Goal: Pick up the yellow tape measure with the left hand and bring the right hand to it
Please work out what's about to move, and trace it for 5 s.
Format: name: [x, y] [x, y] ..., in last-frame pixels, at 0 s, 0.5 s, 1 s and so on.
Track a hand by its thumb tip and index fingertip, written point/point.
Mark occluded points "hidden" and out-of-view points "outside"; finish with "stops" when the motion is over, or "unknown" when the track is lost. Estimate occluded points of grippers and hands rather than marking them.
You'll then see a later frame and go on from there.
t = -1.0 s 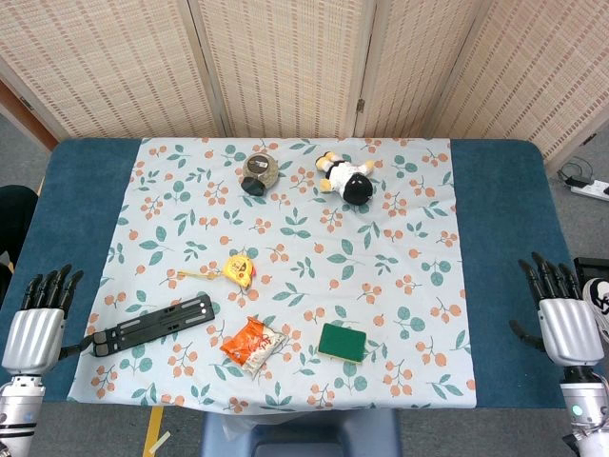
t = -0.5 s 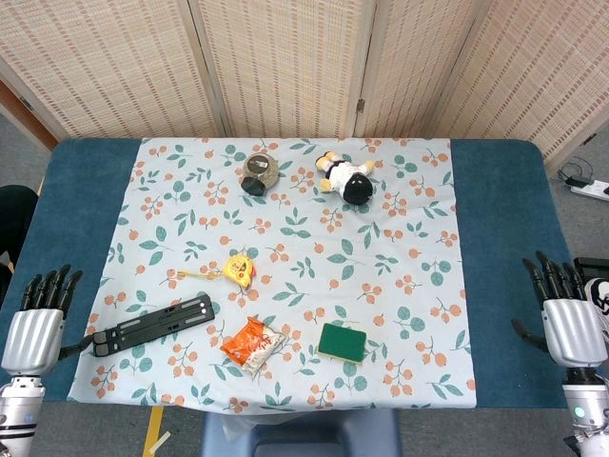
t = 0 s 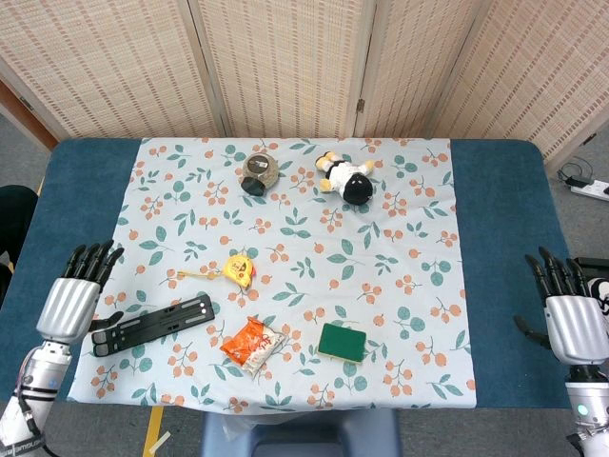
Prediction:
yellow tape measure: [238, 270] [238, 270] [238, 270] [238, 270] [238, 270] [238, 270] [238, 269] [243, 268] [264, 261] [278, 258] [285, 257]
left robot hand: [122, 314]/[122, 249] [176, 295]/[195, 236] [206, 288]/[234, 239] [214, 286]/[245, 246] [226, 284]/[252, 250] [230, 283]/[250, 254] [233, 283]/[248, 253] [241, 284]/[250, 253] [262, 280]/[269, 244] [277, 278]/[283, 241] [284, 277]/[289, 240]
right robot hand: [516, 317]/[527, 256] [516, 319]/[528, 257] [523, 321]/[535, 260] [525, 323]/[540, 262] [526, 324]/[541, 263] [520, 323]/[533, 262] [505, 320]/[512, 258] [425, 307]/[422, 245] [350, 292]/[343, 229] [317, 278]/[312, 215] [305, 276]/[300, 214]

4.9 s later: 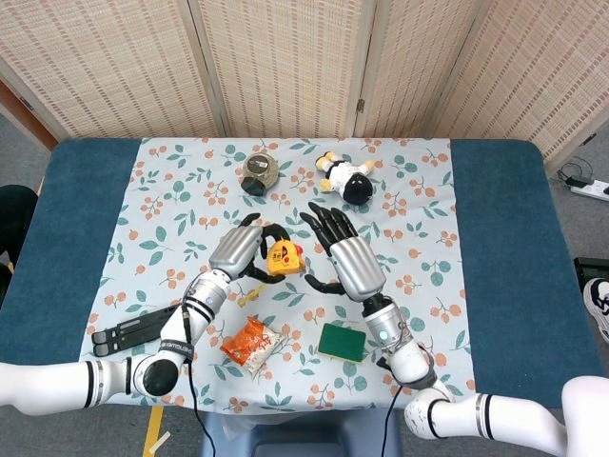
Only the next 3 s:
yellow tape measure: [285, 257] [285, 258] [282, 255] [280, 252] [277, 246] [274, 242] [260, 240]
left robot hand: [284, 277]/[288, 240] [285, 278]/[290, 241] [282, 275]/[285, 239] [281, 272]/[283, 236] [280, 266]/[280, 230] [276, 261]/[276, 225] [262, 259]/[262, 224]
right robot hand: [306, 276]/[302, 214] [299, 275]/[293, 213] [306, 260]/[304, 203] [311, 249]/[308, 211] [310, 248]/[307, 233] [310, 248]/[308, 240] [328, 241]/[327, 235]

